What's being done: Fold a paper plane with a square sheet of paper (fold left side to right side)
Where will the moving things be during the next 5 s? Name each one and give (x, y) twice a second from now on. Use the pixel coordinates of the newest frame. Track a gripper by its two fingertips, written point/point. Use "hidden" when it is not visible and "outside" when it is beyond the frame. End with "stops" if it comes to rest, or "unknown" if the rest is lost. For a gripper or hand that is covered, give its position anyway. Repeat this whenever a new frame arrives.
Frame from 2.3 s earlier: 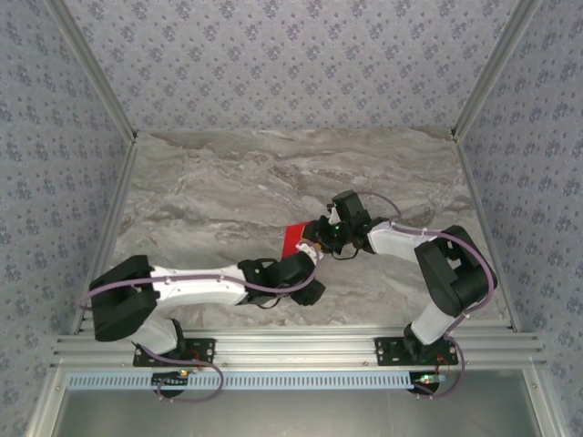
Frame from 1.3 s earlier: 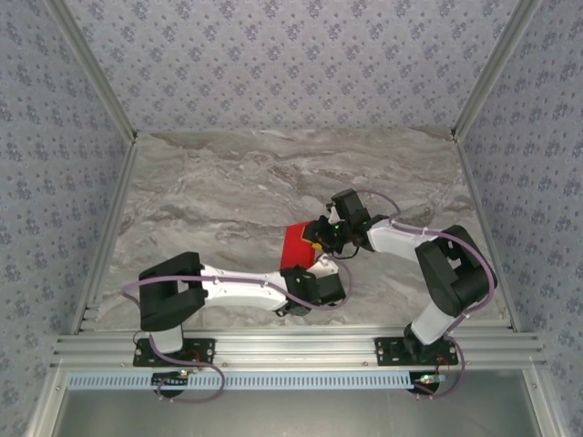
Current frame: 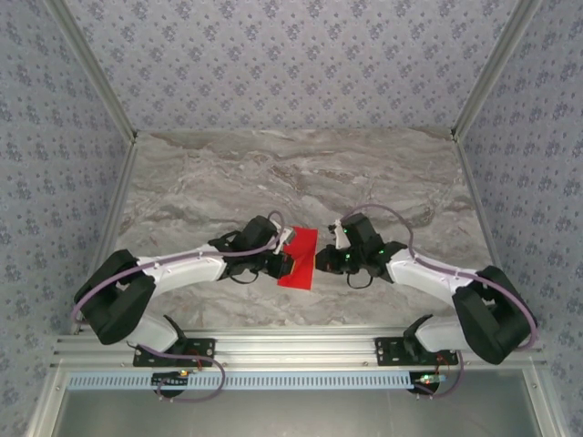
robot's right gripper: (314, 264)/(315, 264) (308, 277)/(308, 277) (307, 277)/(308, 277) (308, 277)/(308, 277) (308, 277)/(308, 277) (308, 277)/(308, 277) (308, 277)/(308, 277) (308, 272)/(308, 272) (297, 255)/(297, 255) (291, 255)/(292, 255) (295, 259)/(295, 259)

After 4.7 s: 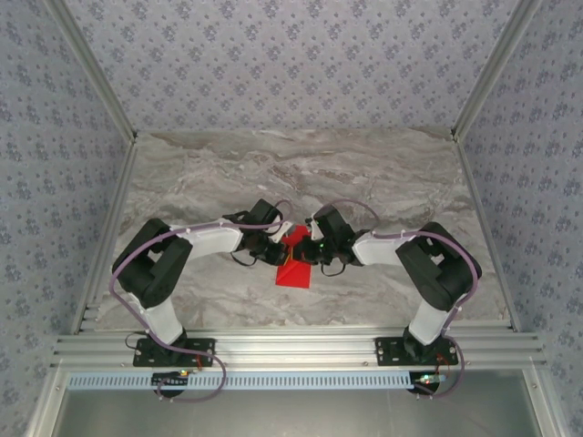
robot's left gripper: (284, 260)/(284, 260) (285, 261)/(285, 261) (285, 260)/(286, 260) (279, 251)/(284, 253) (292, 279)/(297, 280) (290, 279)/(296, 279) (287, 280)/(292, 281) (281, 285)/(282, 285) (277, 279)/(280, 279) stops

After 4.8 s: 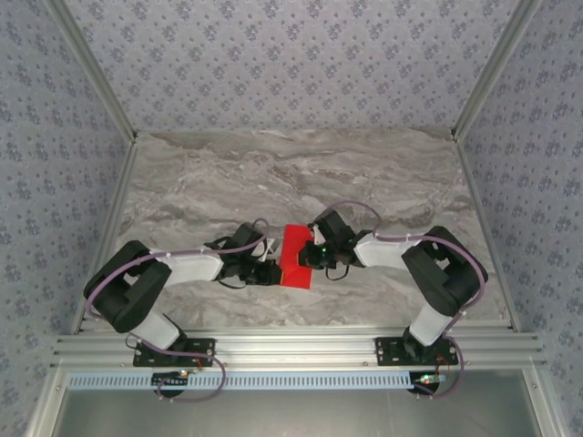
robot's left gripper: (278, 280)/(280, 280) (279, 280)/(281, 280) (279, 280)/(281, 280) (281, 278)/(283, 278) (283, 276)/(285, 276) (285, 275)/(286, 275) (283, 274)/(286, 274) (303, 266)/(305, 266) (298, 270)/(300, 270) (277, 279)/(278, 279) (274, 260)/(287, 260)
robot's right gripper: (298, 263)/(299, 263) (288, 270)/(288, 270) (286, 271)/(287, 271) (291, 270)/(292, 270) (303, 262)/(303, 262) (318, 254)/(318, 254) (319, 254)/(319, 254) (319, 254)/(319, 254) (319, 254)/(319, 254) (318, 254)/(319, 254) (321, 237)/(336, 240)

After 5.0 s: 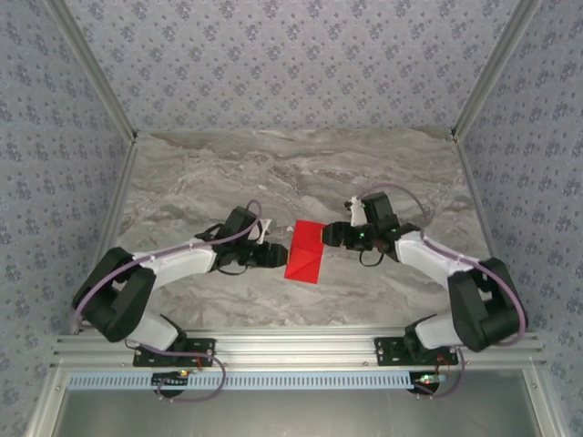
red paper sheet: (306, 252) (307, 252) (307, 252) (307, 252) (310, 236) (307, 204) (290, 194) (287, 198) (281, 212) (278, 229) (287, 244)
robot's left gripper: (274, 259)/(287, 259) (290, 251)/(301, 250) (296, 248)/(298, 248) (293, 244)/(295, 244) (277, 241)/(288, 240) (262, 216)/(275, 213) (278, 212)/(282, 215) (277, 210)/(278, 211) (271, 222)/(271, 222) (274, 235)/(274, 235) (296, 255)/(299, 257)
robot's right gripper: (321, 237)/(337, 240) (328, 247)/(346, 250) (327, 249)/(346, 252) (309, 250)/(325, 256) (308, 245)/(308, 245) (316, 204)/(317, 204) (294, 205)/(295, 205) (294, 209)/(295, 208) (354, 209)/(387, 210) (393, 224)/(432, 228) (400, 229)/(440, 233)

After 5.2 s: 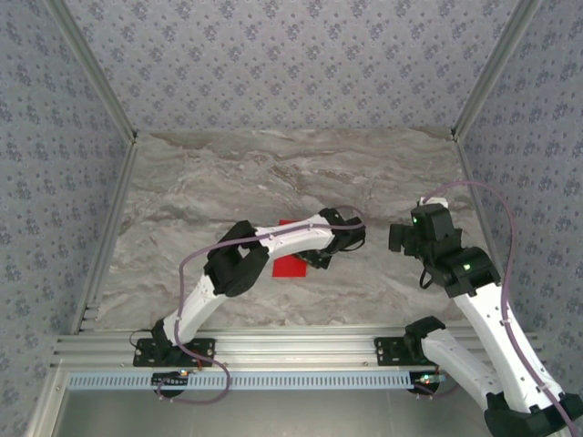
red paper sheet: (291, 249) (291, 249) (291, 249) (291, 249) (291, 249) (291, 249) (295, 249) (301, 246) (303, 243) stops
robot's left gripper: (297, 255)/(306, 259) (307, 247)/(327, 251) (263, 254)/(280, 249) (271, 254)/(286, 248) (272, 255)/(284, 250) (271, 255)/(285, 249) (275, 254)/(289, 248) (287, 253)/(294, 250) (291, 251)/(291, 251) (292, 245)/(292, 245) (292, 245)/(292, 245)
robot's right gripper: (399, 231)/(439, 234) (373, 238)/(409, 239) (311, 237)/(322, 237) (296, 228)/(306, 228) (297, 230)/(306, 230) (297, 230)/(306, 230) (296, 225)/(307, 225) (304, 231)/(318, 229) (303, 261)/(322, 248) (296, 286)/(312, 260) (297, 271)/(306, 256)

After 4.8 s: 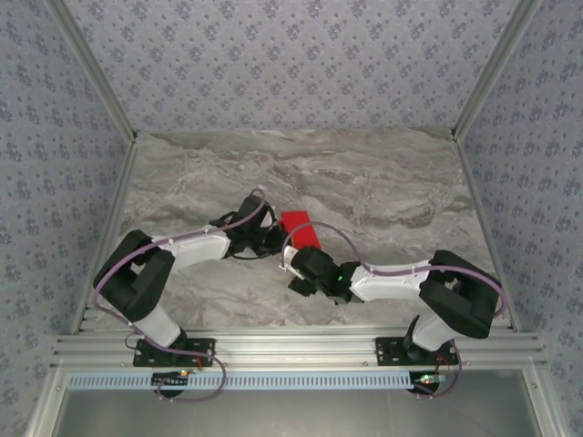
red paper sheet: (302, 239) (302, 239) (299, 244) (296, 249) (293, 253) stops
robot's left gripper: (292, 246)/(292, 246) (291, 245)/(291, 245) (275, 232)/(282, 229) (292, 231)/(295, 230) (293, 243)/(296, 242) stops
robot's right gripper: (295, 278)/(308, 256) (301, 266)/(301, 265) (295, 273)/(295, 273) (287, 279)/(287, 278) (290, 273)/(290, 273) (298, 264)/(298, 264) stops

